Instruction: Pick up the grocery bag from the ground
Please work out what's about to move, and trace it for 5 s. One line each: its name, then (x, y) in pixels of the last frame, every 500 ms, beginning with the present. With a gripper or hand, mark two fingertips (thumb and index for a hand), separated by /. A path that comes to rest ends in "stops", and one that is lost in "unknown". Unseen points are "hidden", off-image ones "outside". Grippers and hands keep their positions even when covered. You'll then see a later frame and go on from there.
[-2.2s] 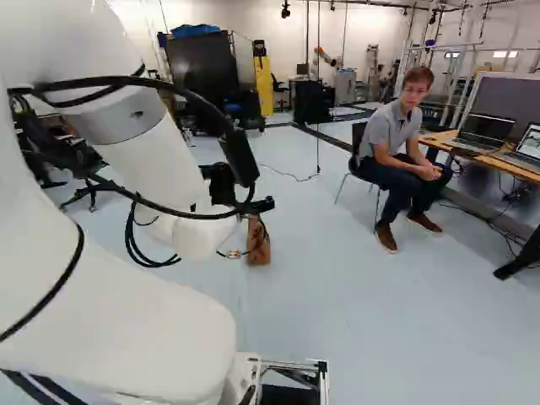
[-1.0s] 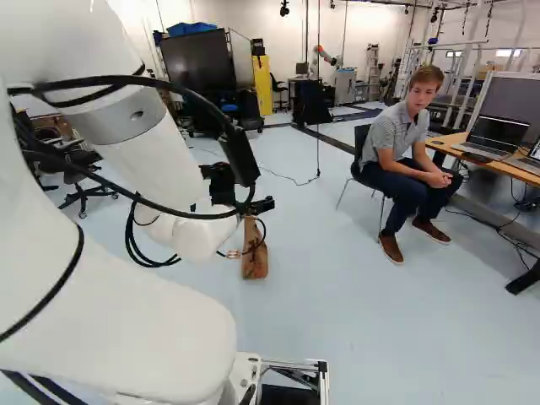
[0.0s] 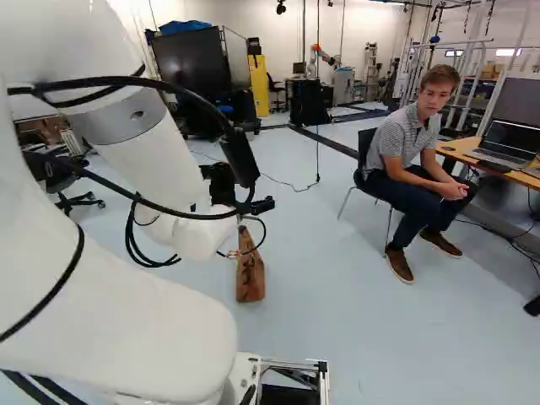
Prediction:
brown paper grocery bag: (249, 267) (258, 279) (261, 289) (262, 294) stops
black two-finger gripper: (211, 202)/(272, 201) (211, 202)/(272, 201) (211, 202)/(272, 201) (213, 200)/(272, 198) (219, 196)/(273, 194) (221, 197)/(271, 196) (223, 199)/(269, 199) (224, 205)/(267, 205) (226, 212)/(268, 212) (227, 219)/(268, 219) (229, 226)/(269, 226)
human hand on the left: (465, 187)/(465, 195) (505, 203)/(504, 212) (529, 216)/(529, 225) (537, 221)/(537, 230) stops
human hand on the right: (467, 186)/(462, 196) (508, 203)/(501, 213) (532, 216)/(526, 227) (538, 220)/(534, 232) stops

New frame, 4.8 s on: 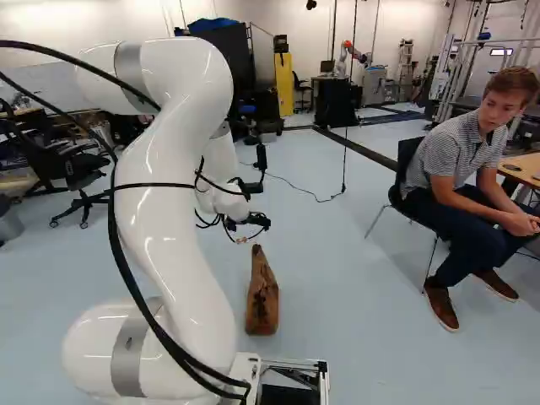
black two-finger gripper: (229, 224)/(268, 224) (230, 230)/(269, 230) (232, 235)/(270, 235) (233, 242)/(271, 241) (235, 247)/(271, 246) (236, 252)/(271, 250) (237, 257)/(272, 254) (238, 262)/(272, 258) (240, 267)/(273, 263) (241, 273)/(273, 267) (243, 277)/(274, 272)

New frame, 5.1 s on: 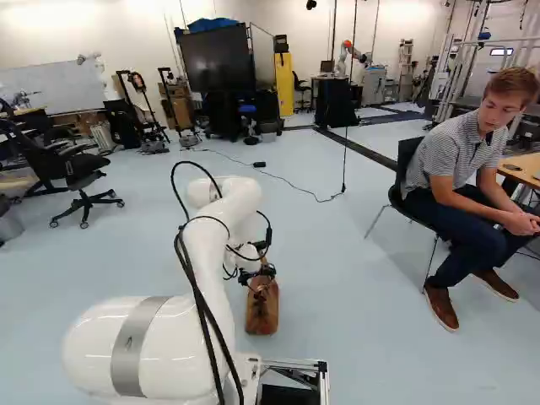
brown paper grocery bag: (262, 294) (262, 294) (264, 293) (264, 290) (263, 286) (262, 283) (262, 278) (261, 274) (260, 271) (259, 267) (257, 265)
black two-finger gripper: (243, 278)/(274, 273) (256, 279)/(264, 278) (257, 276)/(262, 275) (257, 272)/(261, 271) (256, 268)/(260, 267) (255, 263)/(259, 262) (254, 259)/(258, 258) (253, 255)/(257, 254) (251, 251)/(255, 250) (249, 248)/(253, 247) (248, 245)/(252, 244)

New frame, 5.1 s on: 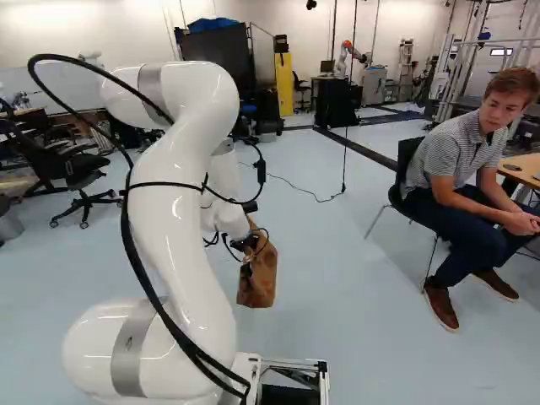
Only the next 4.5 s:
brown paper grocery bag: (256, 264) (256, 261) (254, 257) (253, 255) (254, 250) (254, 237) (254, 223) (256, 212) stops
black two-finger gripper: (247, 244)/(251, 243) (246, 240)/(251, 240) (245, 237)/(249, 236) (245, 235)/(249, 234) (245, 230)/(250, 230) (246, 221)/(250, 220) (246, 210)/(251, 209) (247, 203)/(251, 202) stops

